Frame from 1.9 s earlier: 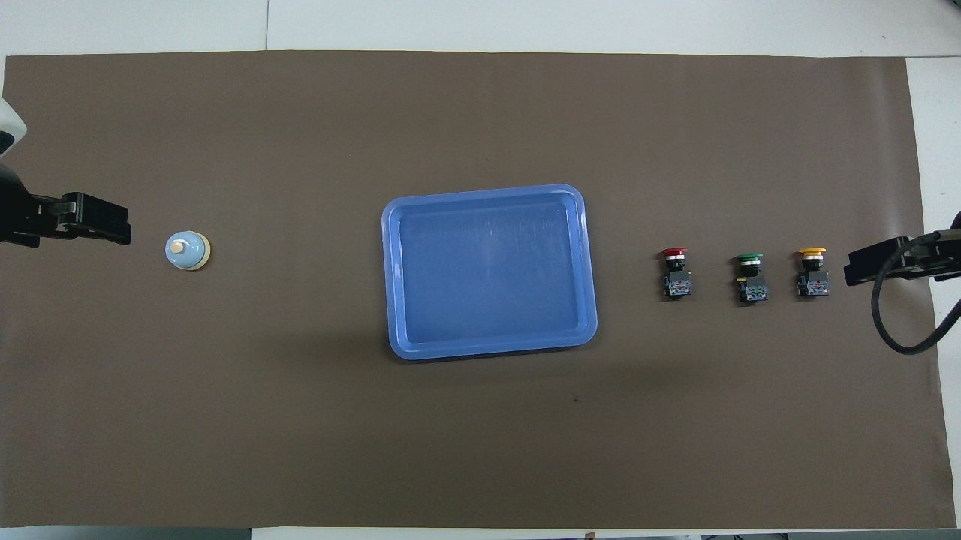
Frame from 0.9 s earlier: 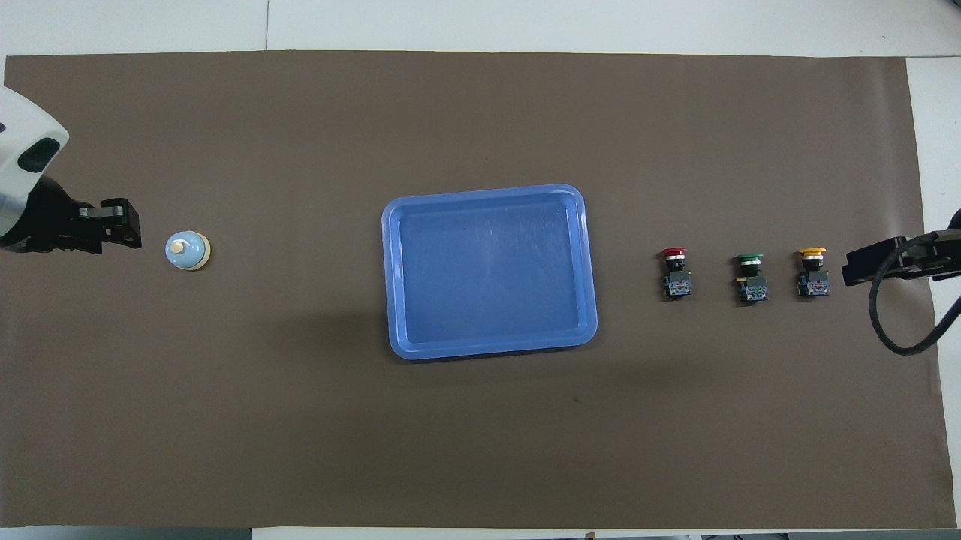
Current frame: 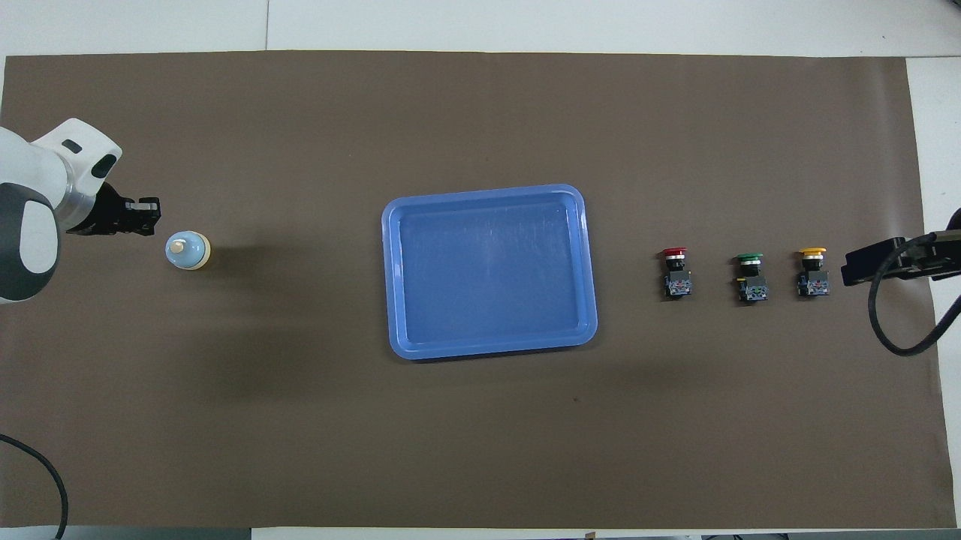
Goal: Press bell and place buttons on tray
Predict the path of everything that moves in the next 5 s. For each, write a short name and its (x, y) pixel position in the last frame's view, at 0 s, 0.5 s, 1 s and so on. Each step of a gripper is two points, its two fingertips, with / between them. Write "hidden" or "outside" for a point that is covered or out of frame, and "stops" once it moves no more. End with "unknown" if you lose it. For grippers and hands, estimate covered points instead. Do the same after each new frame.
robot's left gripper: (147, 226)/(147, 226) (164, 235)/(164, 235) (179, 245)/(178, 245) (169, 244)/(164, 244) (141, 261)/(76, 268) (150, 267)/(70, 272) (141, 267)/(60, 273) (137, 265)/(55, 271) stops
robot's right gripper: (934, 269)/(851, 274) (932, 268)/(849, 274) (932, 269)/(849, 275) (933, 265)/(851, 269) (928, 258)/(856, 255) (883, 266)/(824, 262) (860, 281)/(804, 278) (852, 285)/(797, 284) (855, 291)/(802, 291) (846, 294)/(807, 294) (840, 290)/(802, 290)

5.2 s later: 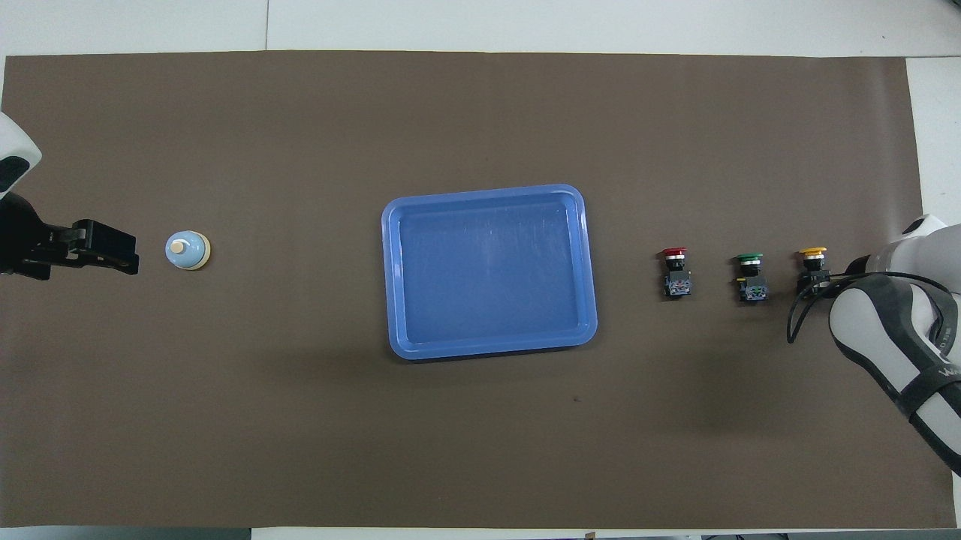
yellow push button: (812, 273) (804, 256) (706, 249) (610, 257) hidden hidden hidden (541, 273) stops
robot's right gripper: (837, 290)/(803, 290) (828, 283)/(805, 284) (727, 263)/(702, 265) (619, 285)/(594, 287) (581, 280)/(557, 278) (559, 285)/(535, 283) (557, 294)/(528, 291) (598, 272)/(541, 268) (733, 246)/(673, 239) (770, 271)/(713, 264) (794, 279)/(739, 278)

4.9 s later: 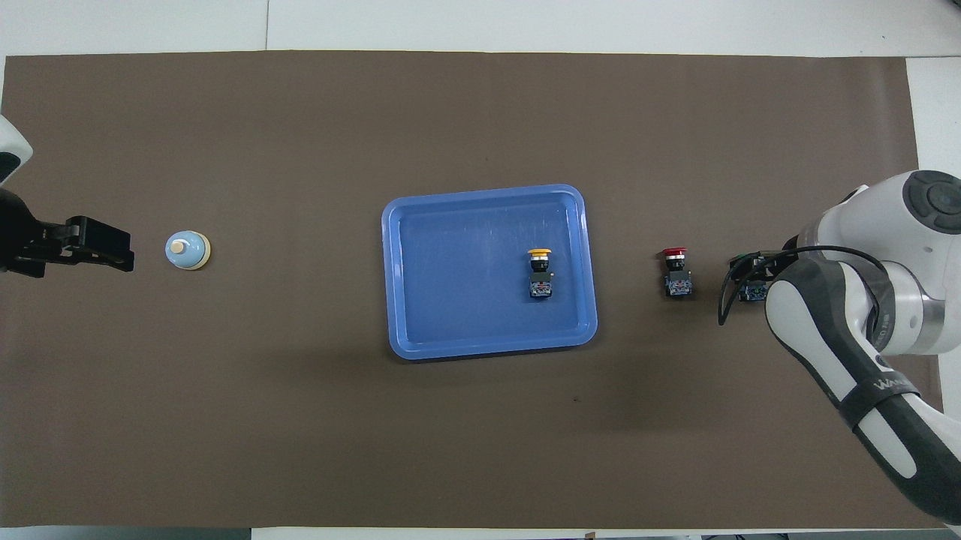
green push button: (751, 278) (751, 278) (751, 278) (752, 278) (743, 272) (670, 257) (580, 258) hidden hidden hidden hidden
robot's right gripper: (796, 277)/(739, 276) (789, 284)/(735, 283) (786, 281)/(732, 280) (779, 281)/(732, 281) (761, 283)/(738, 283) (684, 261)/(660, 263) (543, 272)/(518, 274) (501, 277)/(477, 278) (505, 288)/(483, 289) (503, 299)/(480, 299) (503, 298)/(476, 299)

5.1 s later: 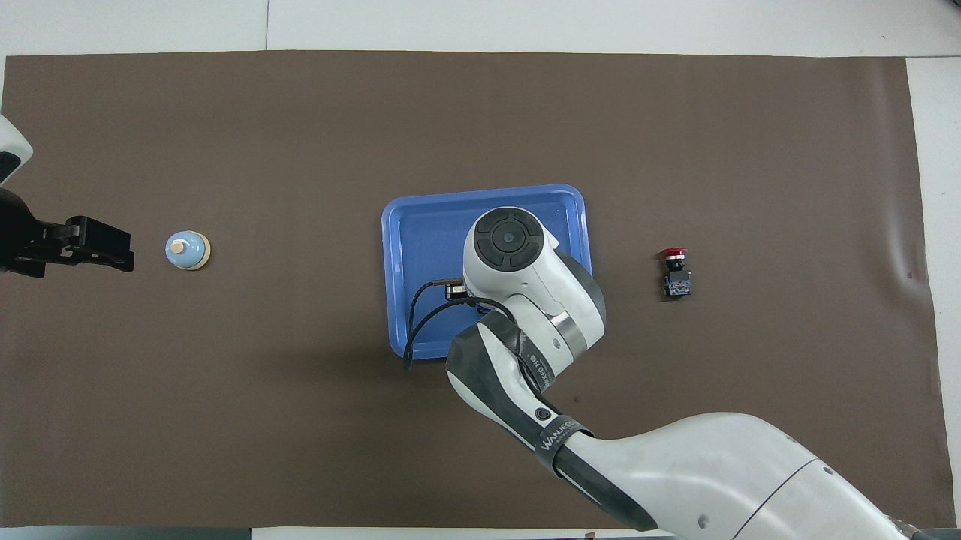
red push button: (677, 273) (677, 273) hidden (677, 273) (677, 273) (677, 273) (677, 273) (677, 273) (675, 270) (637, 257) (559, 239)
robot's right gripper: (505, 298)/(475, 299) (548, 277)/(493, 278) (700, 236)/(639, 240) (718, 261)/(661, 261) (713, 284)/(659, 279) (706, 280)/(654, 272) (697, 280)/(646, 273) (698, 282)/(647, 282) (688, 286)/(654, 285) (676, 267)/(653, 267) (567, 257)/(542, 257)

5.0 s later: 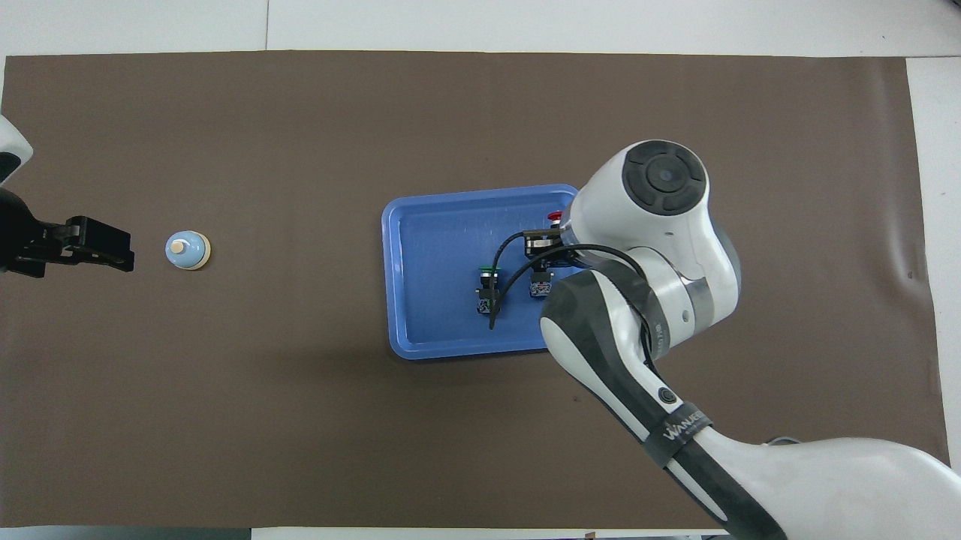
red push button: (559, 239) hidden hidden hidden hidden (431, 288) stops
robot's right gripper: (573, 257)/(548, 257) (479, 264)/(454, 265) (448, 291)/(424, 291) (445, 298)/(422, 298) (457, 301)/(412, 299) (560, 233)/(498, 225) (760, 183)/(688, 175) (859, 208)/(782, 200) (905, 252)/(820, 250) (925, 250)/(838, 246) (924, 240)/(837, 238)

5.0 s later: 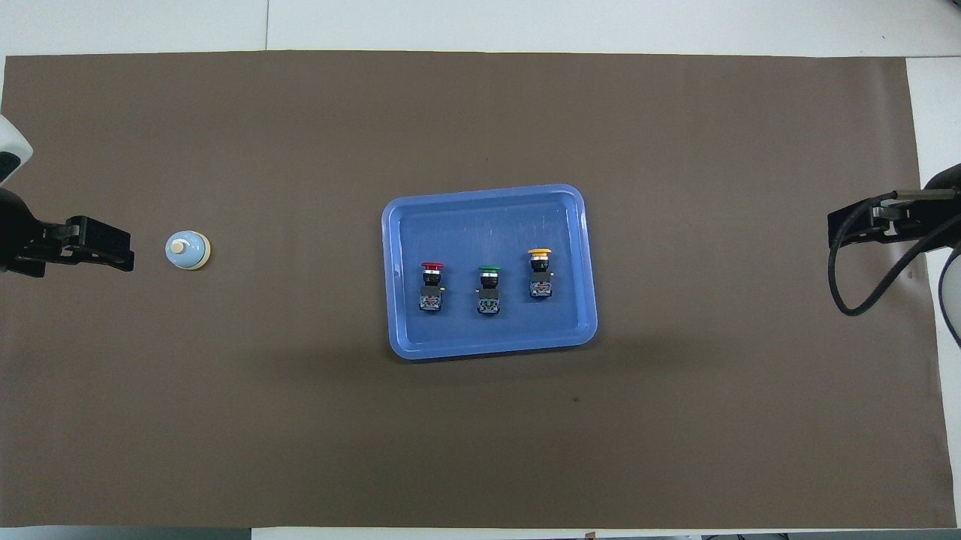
robot's left gripper: (126, 261)/(43, 268) (126, 261)/(43, 268) (126, 261)/(43, 268) (124, 261)/(40, 268) (132, 268)/(53, 275) (127, 244)/(85, 248) (130, 224)/(129, 224) (151, 218)/(150, 218) (168, 233)/(168, 233) (175, 237)/(174, 237) (176, 240)/(170, 241)

